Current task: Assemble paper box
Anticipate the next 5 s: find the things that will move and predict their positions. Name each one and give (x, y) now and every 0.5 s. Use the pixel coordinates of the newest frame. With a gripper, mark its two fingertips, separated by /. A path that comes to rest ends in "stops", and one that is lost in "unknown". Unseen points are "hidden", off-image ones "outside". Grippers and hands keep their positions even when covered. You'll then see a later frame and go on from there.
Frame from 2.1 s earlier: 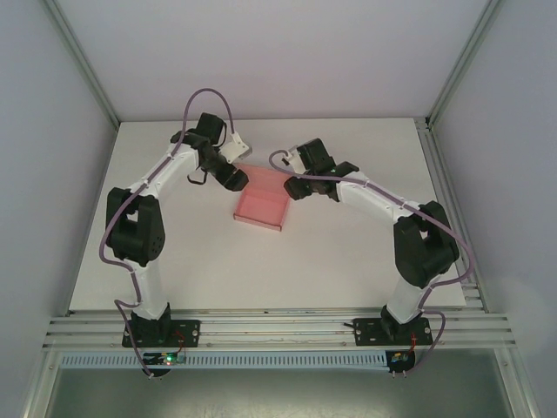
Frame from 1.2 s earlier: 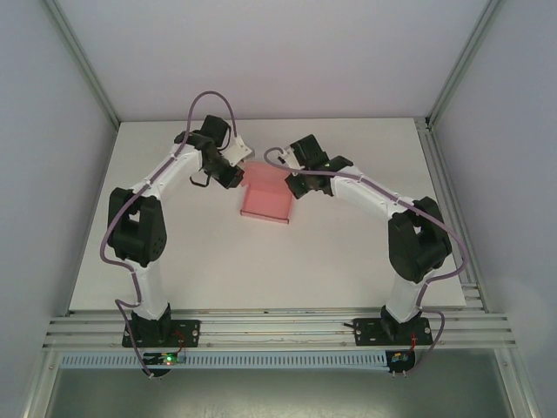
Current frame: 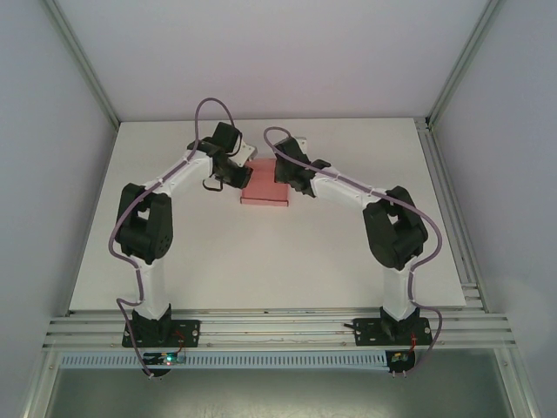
pink paper box: (265, 182) (263, 182) (261, 182) (258, 186) (255, 192) (255, 191) (256, 190) (259, 190) (265, 196) stops
robot's left gripper: (248, 182)/(248, 182) (248, 182)/(248, 182) (249, 180)/(249, 180) (246, 196)/(246, 196) (240, 205)/(247, 207) (215, 192)/(244, 194) (222, 187)/(241, 179) (234, 193)/(242, 189) (246, 192)/(248, 191) stops
robot's right gripper: (286, 167)/(286, 167) (282, 166)/(283, 166) (279, 164)/(279, 165) (277, 183)/(277, 183) (277, 197)/(277, 197) (277, 198)/(279, 198) (271, 202)/(279, 200) (268, 218)/(293, 208) (289, 176)/(312, 179) (280, 190)/(296, 195) (278, 189)/(285, 194)

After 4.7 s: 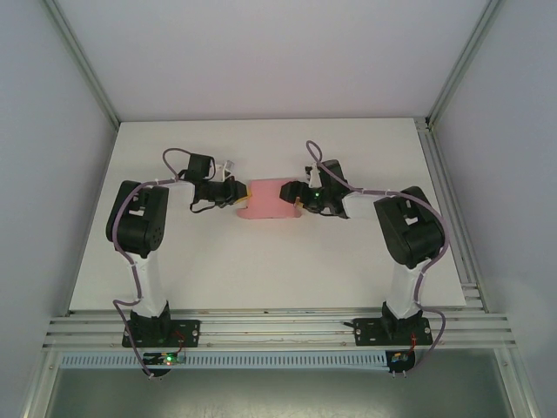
pink paper box: (271, 199) (266, 193) (277, 188) (282, 188) (284, 192) (282, 207) (277, 217) stops
robot's left gripper: (250, 195)/(251, 194) (244, 190)/(249, 187) (255, 167)/(276, 191) (262, 180)/(273, 211) (269, 187)/(274, 203) (271, 203)/(274, 215) (265, 214)/(268, 225) stops
robot's right gripper: (279, 193)/(293, 200) (278, 184)/(284, 188) (295, 182)/(299, 190) (299, 180)/(301, 191) (296, 183)/(300, 197) (312, 164)/(331, 181) (316, 176)/(340, 173) (299, 199)/(308, 194) (300, 202)/(303, 201) (295, 200)/(295, 200) (298, 202)/(298, 202)

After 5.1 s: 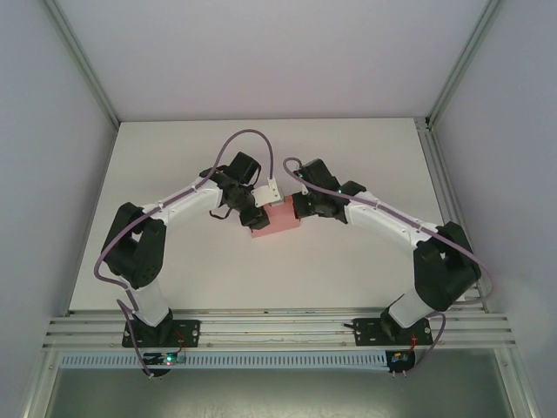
robot's left gripper: (264, 211)/(269, 222) (264, 208)/(270, 224) (259, 194)/(270, 214) (250, 209)/(255, 214) (248, 206)/(254, 210) (245, 211)/(249, 213) (249, 210)/(249, 210) (255, 207)/(255, 207) (249, 207)/(249, 207) (249, 210)/(249, 210) (252, 213)/(262, 215)

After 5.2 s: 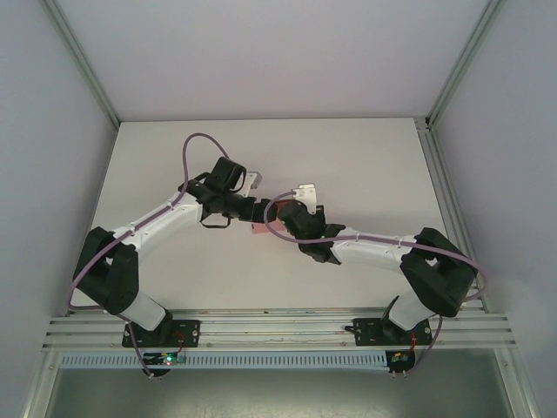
pink paper box: (276, 217) (275, 218) (274, 219) (274, 223) (274, 228) (274, 228) (273, 228) (272, 228) (270, 228) (272, 223) (276, 215)
robot's left gripper: (251, 213)/(275, 215) (232, 202)/(256, 192) (250, 213)/(262, 203) (254, 208)/(262, 202) (254, 213)/(261, 209) (255, 213)/(259, 211) (254, 211)/(260, 210) (235, 199)/(258, 195) (184, 197)/(213, 186) (181, 201)/(210, 190) (175, 205)/(205, 194)
robot's right gripper: (300, 205)/(300, 205) (299, 207)/(299, 207) (298, 207)/(299, 207) (289, 211)/(308, 208) (287, 216)/(302, 214) (290, 217)/(296, 217) (287, 218)/(296, 216) (266, 209)/(293, 196) (258, 226)/(276, 202) (272, 229)/(278, 219) (282, 202)/(284, 190)

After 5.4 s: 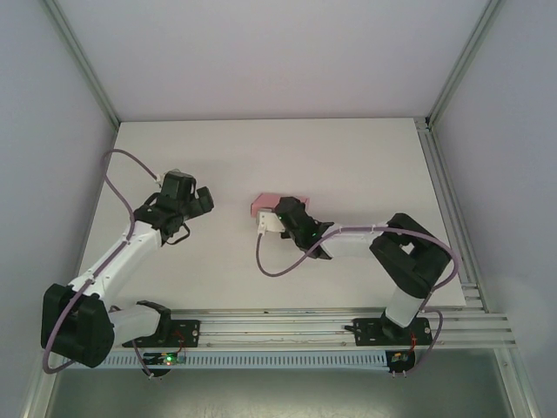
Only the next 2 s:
robot's left gripper: (174, 207)/(204, 196) (167, 204)/(197, 193) (158, 203)/(190, 197) (162, 205)/(191, 202) (163, 198)/(192, 196)
robot's right gripper: (281, 213)/(282, 201) (273, 237)/(282, 204) (363, 198)/(396, 197) (364, 199)/(394, 200) (364, 187)/(394, 188)

